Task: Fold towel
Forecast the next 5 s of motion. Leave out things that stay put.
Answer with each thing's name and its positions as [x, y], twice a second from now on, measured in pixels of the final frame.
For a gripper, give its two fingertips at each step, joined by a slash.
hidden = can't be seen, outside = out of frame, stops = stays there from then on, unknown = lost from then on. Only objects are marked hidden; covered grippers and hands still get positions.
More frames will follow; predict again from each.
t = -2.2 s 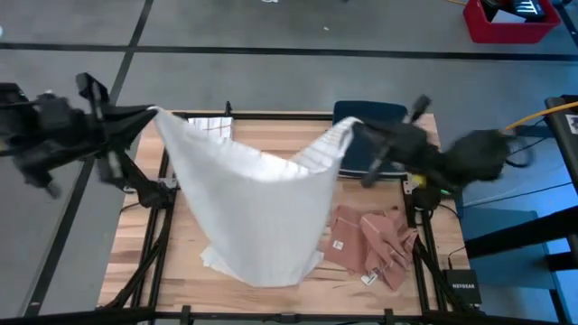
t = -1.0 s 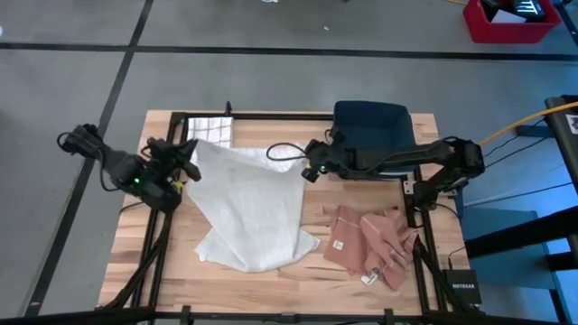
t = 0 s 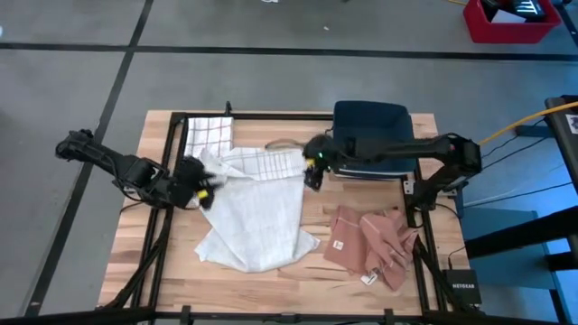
white checked towel: [252, 205] [252, 205] [252, 207] [253, 213] [254, 217] [256, 224] [258, 232] stops
robot's left gripper: [217, 178]/[223, 185] [216, 236]/[220, 244] [203, 260]/[208, 267] [200, 283]/[205, 289] [211, 275]/[215, 282] [210, 284]/[213, 291] [214, 257]/[218, 265] [219, 174]/[225, 180] [214, 153]/[221, 157] [213, 154]/[219, 159] [221, 158]/[221, 159]
robot's right gripper: [302, 176]/[308, 164] [308, 239]/[310, 224] [311, 243]/[314, 230] [323, 277]/[323, 262] [312, 270]/[312, 254] [330, 285]/[328, 269] [314, 256]/[313, 239] [301, 214]/[303, 199] [296, 214]/[300, 200] [298, 213]/[302, 199] [321, 196]/[319, 183]

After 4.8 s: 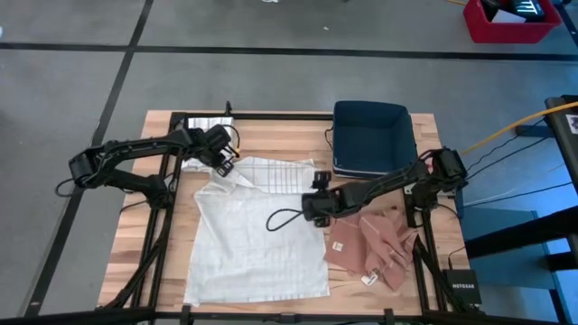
white checked towel: [258, 232] [258, 232] [258, 232] [257, 228] [256, 223] [258, 233] [259, 240] [259, 247] [259, 254] [263, 262] [266, 266]
robot's left gripper: [219, 157]/[222, 160] [223, 157]/[223, 157] [223, 157]/[223, 157] [223, 145]/[223, 145] [210, 113]/[210, 113] [213, 156]/[213, 156] [212, 205]/[212, 205] [207, 249]/[207, 249] [197, 276]/[197, 276] [197, 289]/[197, 289] [203, 296]/[203, 297]
robot's right gripper: [312, 201]/[313, 186] [322, 195]/[319, 184] [318, 187]/[318, 182] [318, 182]/[318, 182] [319, 142]/[319, 142] [318, 185]/[318, 184] [322, 213]/[322, 213] [321, 254]/[321, 253] [327, 283]/[327, 283] [338, 304]/[338, 304] [342, 307]/[342, 306]

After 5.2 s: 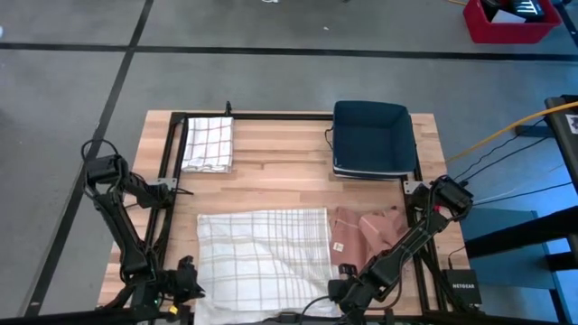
robot's left gripper: [204, 294]/[204, 297] [197, 293]/[196, 303] [217, 231]/[222, 240] [213, 223]/[218, 230] [203, 212]/[209, 220] [201, 204]/[207, 212] [200, 205]/[206, 211] [203, 199]/[211, 205] [206, 201]/[213, 207] [212, 205]/[212, 205] [219, 206]/[219, 207]
robot's right gripper: [341, 307]/[341, 304] [350, 316]/[350, 303] [318, 258]/[320, 246] [320, 229]/[321, 219] [323, 223]/[324, 214] [304, 225]/[304, 216] [328, 228]/[327, 218] [333, 232]/[332, 222] [324, 234]/[323, 224] [307, 239]/[306, 229] [261, 217]/[261, 207]

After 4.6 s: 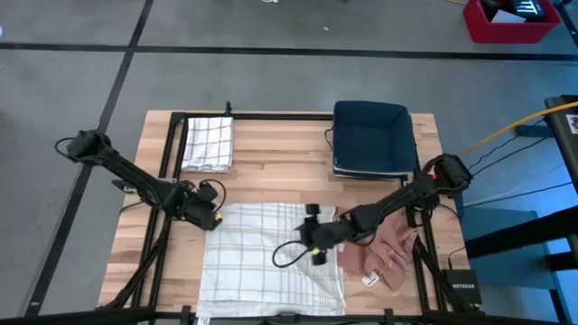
robot's left gripper: [215, 205]/[215, 205] [219, 206]/[219, 207] [222, 206]/[222, 206] [214, 193]/[214, 193] [212, 191]/[214, 192] [220, 192]/[225, 198] [209, 193]/[215, 198] [202, 191]/[207, 194] [203, 192]/[206, 194] [223, 195]/[225, 199] [228, 206]/[232, 214]
robot's right gripper: [294, 240]/[293, 229] [256, 214]/[256, 204] [244, 213]/[244, 205] [251, 213]/[251, 212] [248, 213]/[248, 209] [251, 213]/[251, 205] [249, 215]/[250, 207] [256, 217]/[256, 209] [258, 220]/[258, 212] [263, 221]/[263, 212] [301, 232]/[301, 223]

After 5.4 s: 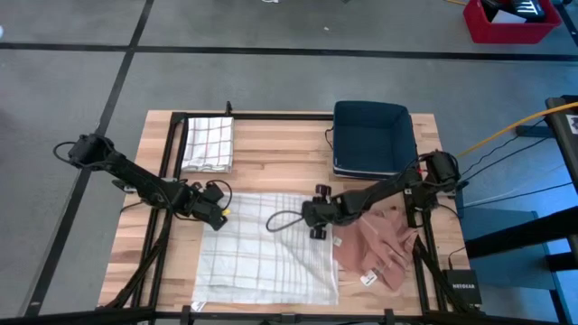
white checked towel: [266, 248] [269, 233] [268, 234] [263, 234] stops
pink towel: [371, 243] [368, 228] stops
robot's left gripper: [214, 203]/[219, 209] [213, 200]/[218, 206] [230, 218]/[233, 226] [214, 221]/[217, 229] [220, 226]/[223, 235] [251, 221]/[252, 232] [231, 245]/[231, 262] [204, 274]/[206, 288] [200, 270]/[203, 280] [199, 269]/[200, 276] [199, 271]/[200, 276]
robot's right gripper: [307, 215]/[309, 207] [302, 189]/[304, 182] [320, 221]/[320, 212] [345, 221]/[346, 213] [342, 217]/[343, 208] [297, 229]/[298, 218] [322, 245]/[321, 229] [331, 244]/[331, 229] [331, 243]/[331, 229] [329, 265]/[327, 253] [329, 262]/[328, 254]

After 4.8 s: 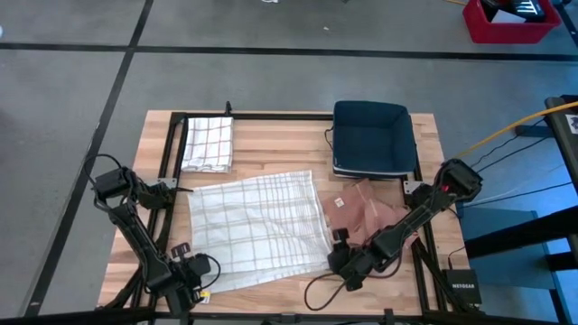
white checked towel: [259, 233] [259, 233] [257, 239] [261, 249] [264, 256] [263, 256] [261, 252] [259, 248] [256, 237] stops
robot's left gripper: [198, 270]/[199, 276] [199, 274]/[199, 275] [198, 288]/[198, 289] [209, 313]/[209, 313] [212, 308]/[212, 308] [202, 300]/[202, 308] [216, 246]/[219, 254] [210, 222]/[215, 228] [213, 193]/[218, 200] [227, 224]/[228, 232] [200, 264]/[201, 272]
robot's right gripper: [330, 265]/[329, 255] [328, 257]/[328, 256] [329, 255]/[329, 255] [337, 264]/[337, 264] [340, 270]/[340, 269] [348, 272]/[346, 260] [311, 240]/[311, 228] [309, 211]/[312, 201] [313, 206]/[317, 196] [311, 231]/[312, 220] [309, 252]/[310, 240]

